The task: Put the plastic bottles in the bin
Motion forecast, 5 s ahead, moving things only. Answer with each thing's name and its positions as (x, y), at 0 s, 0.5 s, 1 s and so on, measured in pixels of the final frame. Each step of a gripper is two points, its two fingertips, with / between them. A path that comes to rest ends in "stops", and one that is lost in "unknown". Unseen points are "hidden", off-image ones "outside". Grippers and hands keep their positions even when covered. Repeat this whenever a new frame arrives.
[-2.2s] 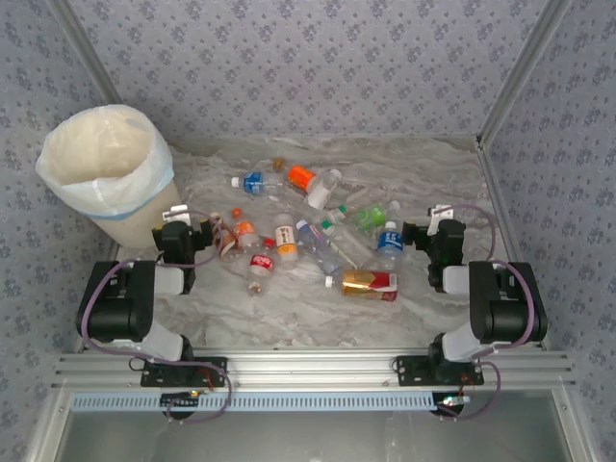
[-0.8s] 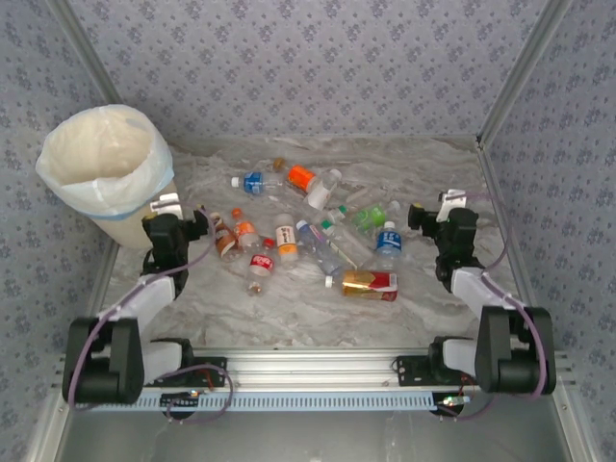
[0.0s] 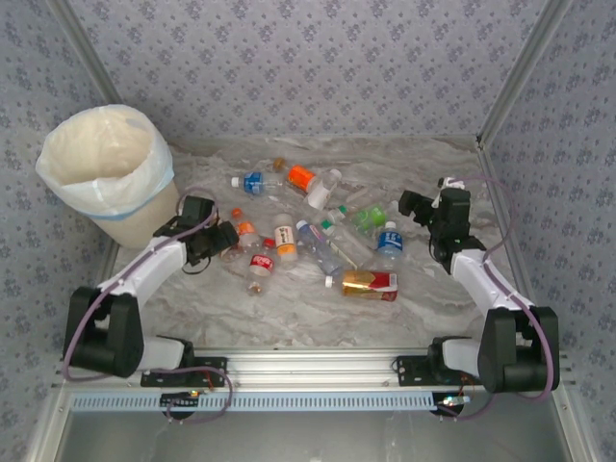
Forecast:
brown coffee bottle: (224, 238) (224, 237) (219, 221) (174, 151) (109, 104) hidden hidden hidden hidden hidden hidden
gold and red label bottle: (364, 283) (364, 283) (364, 283) (364, 283) (364, 283) (364, 283) (364, 283) (364, 283) (364, 283) (357, 277) (337, 255)
blue label bottle with white cap: (389, 247) (389, 247) (389, 247) (389, 247) (389, 247) (389, 247) hidden hidden (397, 246) (403, 244) hidden
robot's left gripper: (204, 252)/(229, 237) (215, 252)/(234, 243) (213, 238)/(230, 231) (178, 171)/(198, 166) (113, 150)/(133, 140) (109, 164)/(138, 145) (135, 150)/(163, 127) (171, 149)/(198, 133) (189, 180)/(213, 168) (201, 197)/(223, 183) (262, 211)/(280, 207)
robot's right gripper: (408, 195)/(439, 206) (404, 200)/(435, 210) (402, 196)/(434, 205) (401, 192)/(433, 201) (400, 201)/(433, 208) (387, 228)/(420, 227) (362, 271)/(385, 247) (370, 298)/(381, 267) (374, 306)/(380, 277) (371, 297)/(374, 277) (341, 271)/(351, 252)

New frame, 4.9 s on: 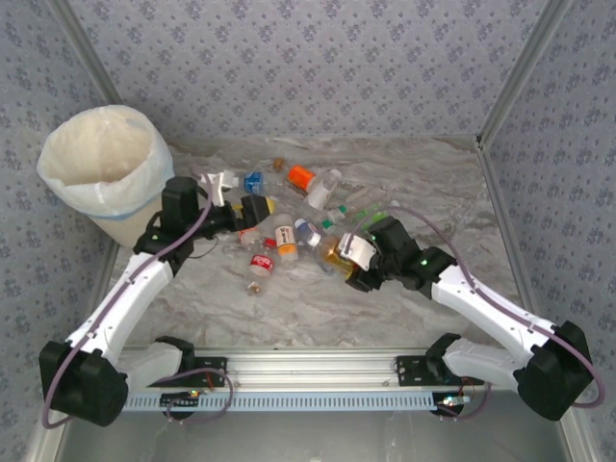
gold and red label bottle: (342, 258) (319, 243) (310, 239) (305, 238) (248, 187) (178, 123) (99, 114) hidden hidden hidden hidden
robot's left gripper: (252, 210)/(271, 204) (284, 209)/(301, 209) (294, 208)/(301, 208) (291, 206)/(297, 207) (254, 172)/(262, 173) (158, 103)/(170, 100) (52, 105)/(64, 98) (74, 149)/(83, 144) (85, 160)/(120, 141) (122, 135)/(154, 114) (179, 151)/(203, 137)
robot's right gripper: (349, 276)/(358, 257) (316, 261)/(328, 243) (310, 260)/(322, 242) (303, 255)/(321, 230) (327, 228)/(359, 212) (347, 213)/(383, 206) (352, 210)/(389, 206) (359, 214)/(397, 212) (368, 217)/(406, 217) (365, 244)/(398, 238) (349, 255)/(375, 247)

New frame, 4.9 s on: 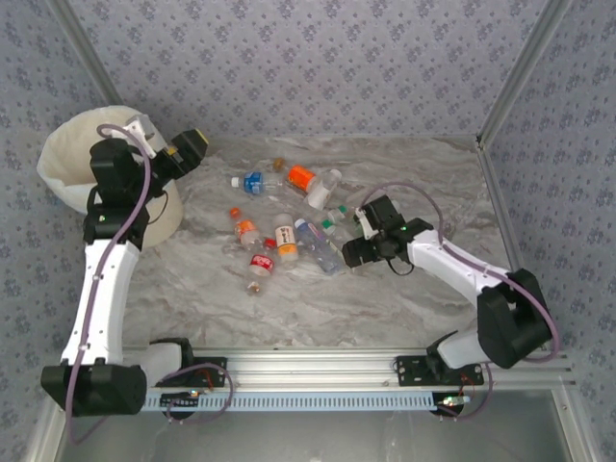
clear square bottle with green cap: (348, 245) (348, 245) (347, 242) (336, 226) (314, 213) (288, 208) (271, 203) (254, 199) (227, 187) (166, 146) (124, 142)
robot's left gripper: (174, 151)/(199, 135) (187, 165)/(211, 152) (190, 167)/(214, 154) (214, 173)/(237, 162) (256, 181)/(280, 176) (274, 178)/(288, 176) (276, 175)/(286, 173) (257, 172)/(268, 170) (214, 154)/(228, 152) (141, 103)/(159, 99) (79, 100)/(98, 93)
robot's right gripper: (350, 255)/(377, 247) (342, 263)/(366, 252) (346, 267)/(362, 258) (342, 249)/(358, 240) (314, 239)/(328, 229) (290, 235)/(302, 225) (285, 237)/(302, 222) (319, 212)/(350, 203) (354, 215)/(388, 219) stops

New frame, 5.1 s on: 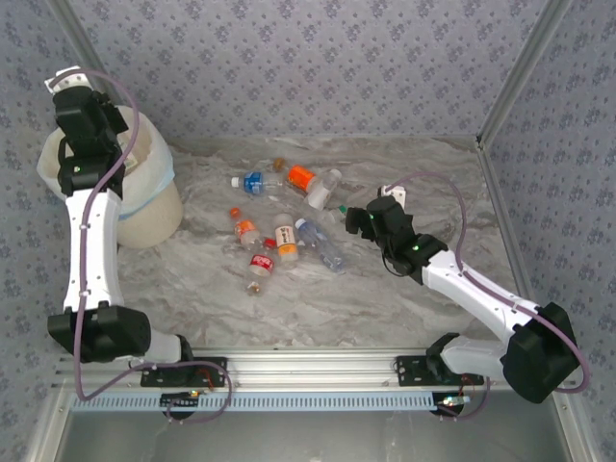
bluish clear bottle with white cap: (321, 245) (321, 245) (321, 245) (320, 245) (319, 242) (318, 231) (315, 220) (307, 212) (300, 210) (296, 209) (291, 208)
robot's left gripper: (77, 106)/(95, 100) (77, 144)/(105, 119) (99, 133)/(124, 107) (173, 145)/(192, 127) (215, 176)/(238, 163) (220, 183)/(245, 170) (243, 191)/(266, 181) (272, 194)/(293, 189) (281, 186)/(291, 184) stops
robot's right gripper: (356, 212)/(391, 217) (357, 213)/(393, 218) (337, 236)/(370, 229) (327, 263)/(353, 251) (322, 268)/(345, 254) (329, 264)/(344, 255) (322, 246)/(337, 238) (306, 241)/(320, 233) (297, 243)/(310, 234) (294, 244)/(310, 233) (291, 242)/(317, 224)

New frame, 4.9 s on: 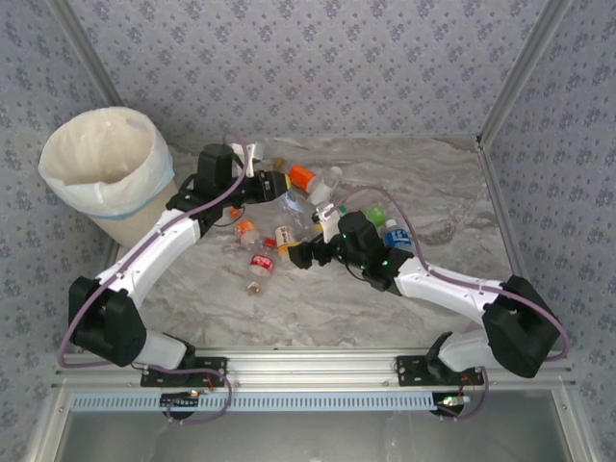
bluish clear bottle with white cap: (295, 209) (275, 204) (226, 179) (154, 135) hidden hidden hidden hidden hidden hidden hidden
robot's left gripper: (281, 183)/(288, 182) (258, 169)/(266, 169) (213, 146)/(225, 146) (122, 95)/(136, 91) (52, 100)/(66, 93) (49, 145)/(71, 136) (82, 132)/(122, 122) (130, 124)/(168, 109) (197, 148)/(227, 138) (205, 170)/(234, 162) (209, 183)/(237, 172)
robot's right gripper: (289, 245)/(315, 227) (301, 236)/(330, 219) (309, 232)/(341, 217) (307, 234)/(338, 217) (310, 234)/(341, 216) (310, 235)/(342, 217) (317, 230)/(351, 217) (362, 224)/(398, 220) (391, 250)/(426, 252) (385, 259)/(415, 260) (388, 259)/(410, 259)

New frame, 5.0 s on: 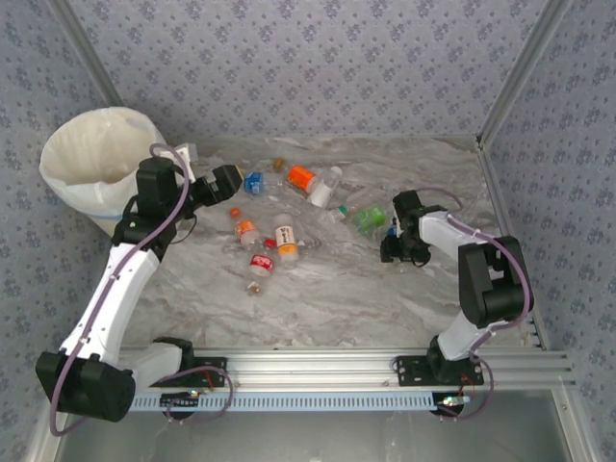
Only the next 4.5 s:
blue label bottle with white cap: (399, 244) (381, 227) (342, 217) (307, 221) (296, 217) hidden hidden hidden hidden hidden
robot's left gripper: (209, 182)/(237, 172) (218, 183)/(244, 174) (258, 189)/(276, 184) (281, 188)/(294, 186) (289, 189)/(296, 189) (275, 188)/(283, 187) (192, 136)/(203, 133) (83, 107)/(96, 100) (79, 127)/(90, 119) (96, 145)/(126, 119)
robot's right gripper: (388, 259)/(410, 259) (378, 241)/(397, 239) (333, 235)/(351, 227) (296, 236)/(311, 225) (288, 234)/(303, 221) (294, 236)/(322, 215) (326, 219)/(360, 209) (343, 210)/(378, 208) (349, 212)/(384, 212) (350, 212)/(386, 212)

